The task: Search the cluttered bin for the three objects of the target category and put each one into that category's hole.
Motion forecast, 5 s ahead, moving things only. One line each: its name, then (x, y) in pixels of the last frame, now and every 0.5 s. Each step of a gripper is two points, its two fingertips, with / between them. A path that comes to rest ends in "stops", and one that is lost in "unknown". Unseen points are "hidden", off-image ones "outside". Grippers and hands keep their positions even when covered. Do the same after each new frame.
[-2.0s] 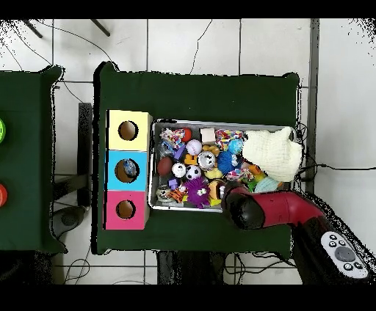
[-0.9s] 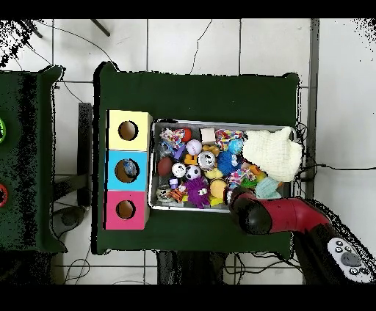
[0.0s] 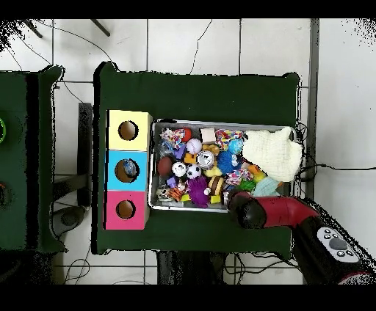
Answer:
blue toy in clear plastic wrap: hidden hidden hidden (238, 188) (235, 182) (204, 179) (173, 179) (155, 184) (146, 189) stops
multicoloured patterned packet: (239, 177) (238, 178) (239, 175) (233, 173) (230, 175) stops
gripper: (226, 191)/(234, 191) (226, 191)/(232, 191) (228, 192)/(234, 192) (235, 191)/(242, 192) (226, 185)/(234, 186) (190, 184)/(198, 183) (168, 185)/(175, 184) (152, 192)/(159, 192) (144, 196)/(152, 196) stops

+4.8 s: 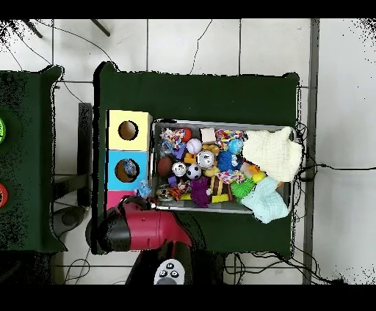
blue toy in clear plastic wrap: (144, 190) (143, 190) (143, 188) (142, 186) (142, 184) (143, 182) (143, 181) (142, 179) (140, 166) (138, 159) (137, 159)
gripper: (144, 196)/(151, 197) (144, 197)/(151, 198) (143, 194)/(150, 195) (141, 193)/(149, 194) (141, 190)/(148, 192) (142, 189)/(149, 190) (143, 189)/(150, 190) (142, 187)/(149, 189) (138, 175)/(145, 176) (135, 170)/(143, 171) (135, 170)/(142, 171)

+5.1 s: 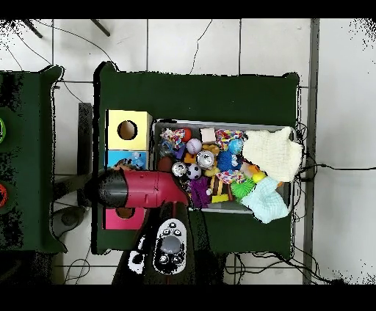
blue toy in clear plastic wrap: (137, 159) (136, 160) (135, 160) (134, 160) (127, 159) (118, 158) (120, 157) (119, 157) (115, 155) (113, 155) (117, 155)
gripper: (134, 170)/(142, 171) (134, 170)/(141, 171) (133, 169)/(140, 171) (133, 169)/(140, 170) (125, 167)/(132, 168) (118, 165)/(125, 167) (120, 166)/(127, 167) (120, 166)/(127, 167) (115, 163)/(123, 164) (112, 162)/(120, 163) (117, 163)/(124, 164)

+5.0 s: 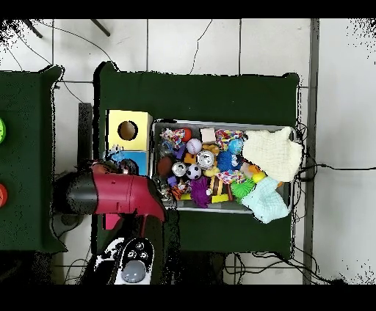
blue toy in clear plastic wrap: (117, 155) (126, 161) (130, 165) (131, 167) (131, 169) (130, 170) (130, 169) (130, 169) (131, 168) (129, 166) (126, 165)
gripper: (117, 163)/(124, 164) (126, 169)/(133, 170) (129, 173)/(136, 175) (130, 174)/(137, 175) (130, 175)/(137, 177) (129, 176)/(136, 177) (129, 176)/(136, 177) (126, 173)/(138, 175) (125, 173)/(137, 175) (123, 170)/(135, 172) (120, 167)/(133, 169)

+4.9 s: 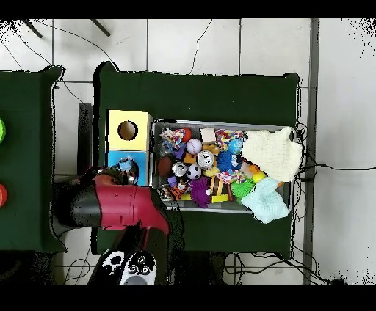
gripper: (121, 167)/(133, 170) (120, 164)/(133, 166) (126, 164)/(128, 164) (127, 164)/(127, 164) (128, 166)/(128, 166) (133, 170)/(133, 170) (134, 173)/(134, 173) (128, 175)/(128, 175) (125, 169)/(125, 169) stops

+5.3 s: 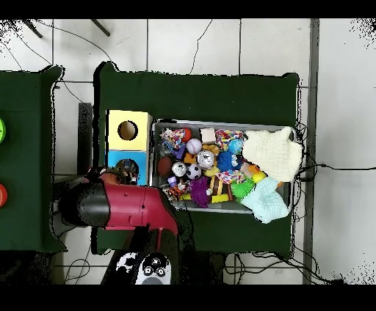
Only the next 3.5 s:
gripper: (128, 169)/(128, 169) (147, 165)/(148, 166) (153, 162)/(165, 167) (171, 158)/(183, 164) (189, 151)/(200, 157) (190, 142)/(201, 148) (183, 140)/(194, 145) (181, 136)/(192, 140)

